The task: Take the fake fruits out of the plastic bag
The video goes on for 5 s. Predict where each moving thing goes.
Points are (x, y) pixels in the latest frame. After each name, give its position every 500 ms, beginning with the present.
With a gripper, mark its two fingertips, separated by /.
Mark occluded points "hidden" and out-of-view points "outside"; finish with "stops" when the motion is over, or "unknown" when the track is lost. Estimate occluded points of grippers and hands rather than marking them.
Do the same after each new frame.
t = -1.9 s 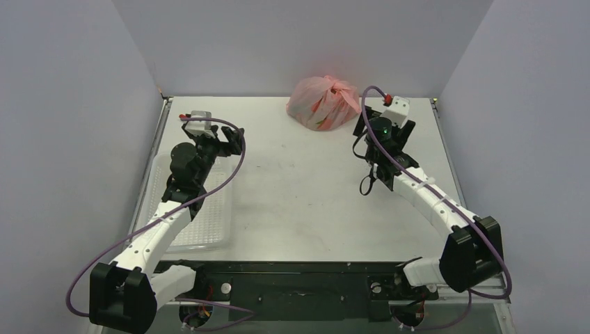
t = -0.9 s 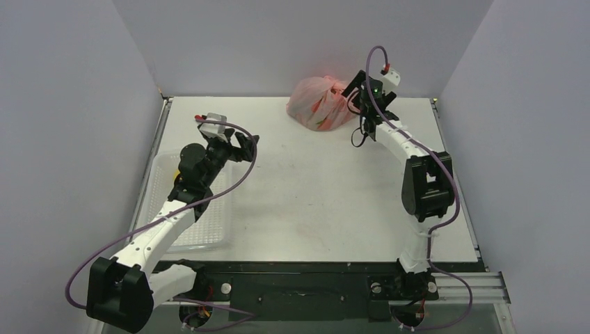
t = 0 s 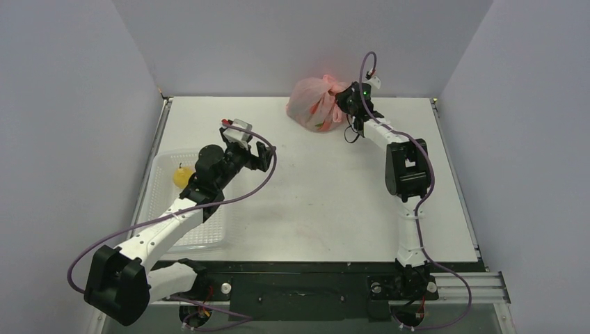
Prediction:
pink plastic bag: (319, 104) (317, 128) (307, 165) (298, 200) (297, 206) (297, 203) (298, 201) (298, 202) (300, 196) (310, 164) (318, 140)
robot's left gripper: (252, 136)/(275, 147) (260, 139)/(282, 151) (282, 157)/(301, 174) (288, 172)/(303, 196) (288, 185)/(300, 208) (291, 189)/(299, 205) (297, 194)/(298, 196) (307, 197)/(308, 198) (310, 181)/(311, 183) (320, 129)/(321, 130) (310, 121)/(311, 121)
robot's right gripper: (336, 97)/(337, 97) (325, 140)/(326, 141) (313, 185)/(314, 186) (308, 211)/(310, 211) (310, 213)/(316, 213) (313, 206)/(324, 206) (317, 194)/(331, 195) (315, 195)/(330, 194) (324, 175)/(325, 175) (339, 122)/(340, 123) (352, 115)/(353, 116)

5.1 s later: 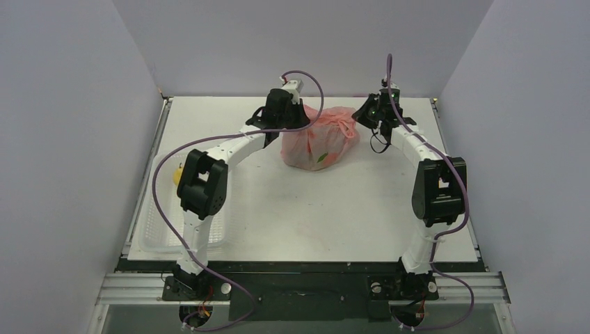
robot's left gripper: (308, 121)/(309, 121) (303, 119)/(311, 120) (316, 91)/(336, 97) (318, 117)/(332, 123) (311, 117)/(327, 122) (311, 119)/(313, 119) (307, 108)/(309, 108) (318, 109)/(320, 109) (324, 108)/(325, 108) (326, 111)/(327, 111) (311, 118)/(313, 118)
robot's right gripper: (354, 116)/(355, 117) (355, 115)/(356, 116) (344, 117)/(346, 118) (344, 115)/(346, 116) (347, 115)/(349, 115) (360, 117)/(361, 118) (354, 113)/(367, 117) (334, 108)/(350, 111) (332, 115)/(348, 117) (344, 113)/(346, 113) (379, 125)/(380, 126)

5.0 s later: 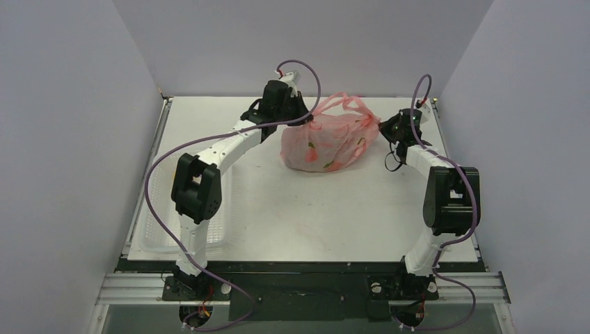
robot's left gripper: (311, 118)/(312, 117) (303, 108)/(321, 110) (327, 93)/(349, 112) (317, 103)/(328, 113) (306, 97)/(307, 97) (298, 92)/(298, 92) (303, 103)/(304, 102) (307, 105)/(308, 104) (302, 111)/(316, 107) (306, 106)/(331, 108) (295, 96)/(320, 96)
robot's right gripper: (379, 125)/(380, 126) (374, 119)/(375, 120) (374, 120)/(375, 121) (374, 120)/(375, 121) (374, 121)/(375, 122) (370, 118)/(372, 119) (371, 100)/(383, 107) (358, 96)/(377, 100) (372, 111)/(373, 112) (371, 105)/(373, 106) (372, 106)/(373, 107)

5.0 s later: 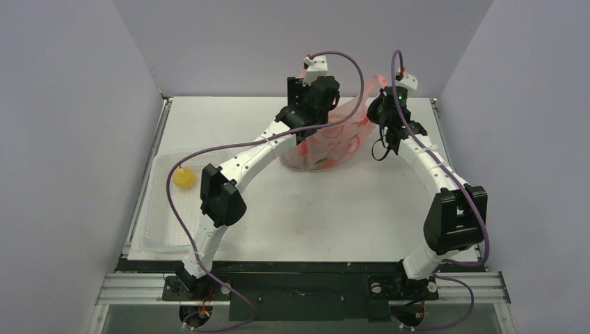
pink plastic bag: (326, 135) (325, 133) (325, 113) (340, 119) (336, 142) (335, 145) (336, 144) (336, 145) (335, 147) (332, 151) (329, 154)
robot's left gripper: (295, 96)/(319, 95) (306, 107)/(308, 107) (295, 72)/(295, 71) (299, 81)/(299, 80) (294, 128)/(295, 128) (286, 166)/(291, 165) (290, 151)/(302, 152) (325, 162)/(341, 169) (331, 144)/(345, 149) (315, 147)/(328, 150) (303, 166)/(316, 170)
robot's right gripper: (372, 106)/(373, 107) (374, 104)/(375, 105) (388, 96)/(388, 97) (397, 95)/(397, 96) (388, 140)/(389, 141) (385, 159)/(390, 163) (380, 152)/(395, 158) (354, 149)/(369, 161) (354, 144)/(361, 155) (350, 178)/(351, 178) (349, 174)/(350, 175)

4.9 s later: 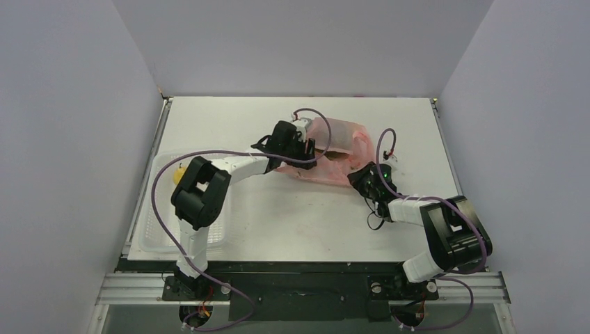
green fake grapes: hidden hidden hidden hidden (319, 163) (318, 161) (317, 160) (314, 158) (313, 154) (312, 148) (312, 149)
robot's left gripper: (303, 160)/(316, 164) (299, 177)/(311, 183) (325, 148)/(337, 152) (323, 165)/(333, 167) (309, 181)/(320, 184) (318, 152)/(330, 155) (308, 150)/(322, 154) (262, 125)/(283, 128) (266, 147)/(280, 147) (270, 130)/(271, 129) (263, 126)/(271, 125)
robot's right gripper: (349, 175)/(350, 176) (354, 183)/(356, 185) (351, 174)/(360, 179) (346, 152)/(349, 154) (366, 133)/(373, 137) (346, 139)/(356, 141) (341, 156)/(357, 159) (373, 117)/(401, 123) (359, 135)/(377, 137) (390, 115)/(391, 116) (383, 115)/(394, 128)

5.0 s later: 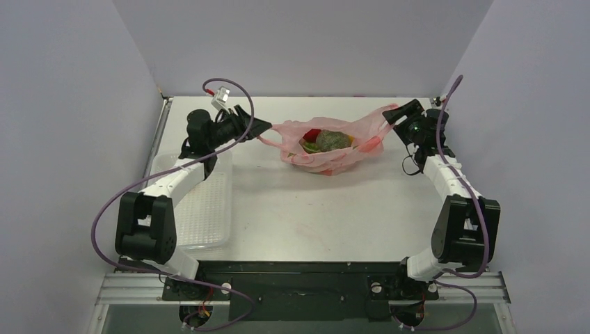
green fake grapes: (312, 149) (312, 149) hidden hidden hidden hidden hidden hidden hidden (322, 158) (321, 156)
robot's left gripper: (264, 125)/(271, 124) (266, 129)/(281, 134) (317, 149)/(332, 156) (323, 143)/(337, 151) (325, 155)/(337, 161) (311, 155)/(321, 161) (313, 146)/(323, 154) (309, 145)/(320, 157) (324, 146)/(326, 148) (327, 152)/(328, 153) (316, 143)/(321, 145)
robot's right gripper: (384, 113)/(393, 126) (385, 135)/(404, 151) (351, 148)/(363, 166) (340, 146)/(351, 164) (337, 165)/(338, 166) (338, 168)/(339, 168) (334, 174)/(335, 175) (329, 178)/(330, 178) (331, 182)/(332, 182) stops

